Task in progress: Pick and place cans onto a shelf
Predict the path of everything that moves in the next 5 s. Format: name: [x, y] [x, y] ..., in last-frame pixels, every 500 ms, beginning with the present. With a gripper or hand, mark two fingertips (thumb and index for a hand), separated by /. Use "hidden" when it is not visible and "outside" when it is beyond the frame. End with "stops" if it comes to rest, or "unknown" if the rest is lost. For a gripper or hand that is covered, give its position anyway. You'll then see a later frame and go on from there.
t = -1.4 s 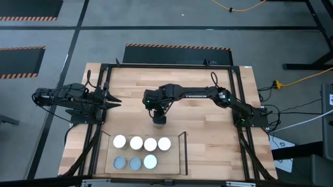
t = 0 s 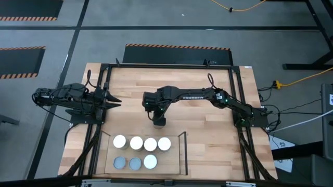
can with pale lid: [158, 122] [158, 122] [157, 122] [160, 135] [165, 157] [167, 168] [167, 168] [166, 165] stops
robot's right gripper: [157, 115]/[157, 113] [157, 114]/[157, 114] [157, 114]/[157, 114] [161, 117]/[161, 117] [170, 146]/[170, 146] [172, 162]/[172, 162] [169, 161]/[169, 161] [167, 158]/[167, 158] [167, 157]/[167, 157] [167, 157]/[167, 156] [167, 157]/[167, 155]

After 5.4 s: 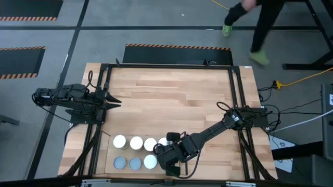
passerby's hand: [243, 7]/[246, 11] [283, 51]/[286, 56] [307, 78]/[311, 83] outside outside outside outside outside outside outside outside
robot's left gripper: [122, 103]/[122, 106] [123, 102]/[122, 105] [122, 94]/[122, 97] [120, 93]/[120, 97] [121, 94]/[121, 98] [121, 95]/[121, 98] [122, 95]/[121, 98] [122, 95]/[121, 98] [122, 95]/[121, 98] [122, 96]/[122, 100] [130, 103]/[129, 106]
robot's right gripper: [167, 156]/[167, 155] [164, 157]/[164, 155] [171, 138]/[171, 136] [194, 114]/[193, 111] [201, 109]/[201, 106] [208, 105]/[208, 103] [215, 105]/[215, 104] [217, 106]/[217, 105] [213, 108]/[213, 107] [210, 109]/[210, 107] [210, 109]/[210, 107]

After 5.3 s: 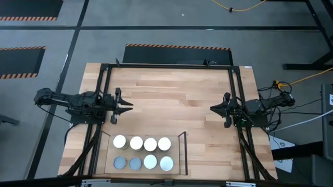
robot's left gripper: [134, 105]/[133, 108] [134, 105]/[134, 108] [136, 102]/[136, 105] [133, 98]/[133, 101] [130, 98]/[131, 101] [133, 101]/[133, 104] stops

